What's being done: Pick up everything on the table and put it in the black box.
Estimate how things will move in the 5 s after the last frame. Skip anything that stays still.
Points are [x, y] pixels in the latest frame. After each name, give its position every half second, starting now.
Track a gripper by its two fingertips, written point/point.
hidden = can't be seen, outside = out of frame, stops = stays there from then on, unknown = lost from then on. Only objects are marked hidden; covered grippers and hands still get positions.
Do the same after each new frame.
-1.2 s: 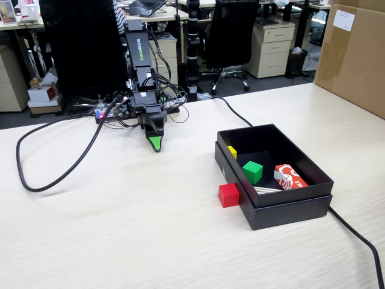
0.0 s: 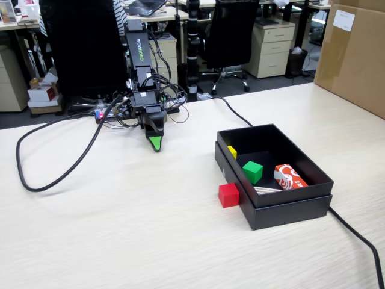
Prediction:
red cube: [229, 195] [229, 195] [229, 195] [229, 195] [229, 196] [229, 196] [228, 195] [226, 192] [225, 179] [234, 140] [252, 124]
gripper: [158, 151]/[161, 136] [159, 150]/[162, 136] [167, 138]/[169, 128] [195, 138]/[198, 133] [221, 172]/[229, 173] [223, 189]/[230, 195] [222, 189]/[228, 198] [221, 189]/[224, 202] [222, 179]/[222, 190] [230, 144]/[234, 150] [244, 129]/[255, 133]

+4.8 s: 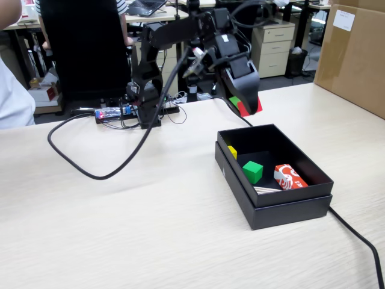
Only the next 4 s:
red cube: [250, 105] [254, 152] [254, 156] [254, 160] stops
gripper: [242, 113]/[253, 114] [247, 154]/[259, 161] [209, 136]/[220, 133] [171, 119]/[182, 105] [164, 137]/[174, 121] [159, 151]/[167, 134] [159, 151]/[166, 135] stops

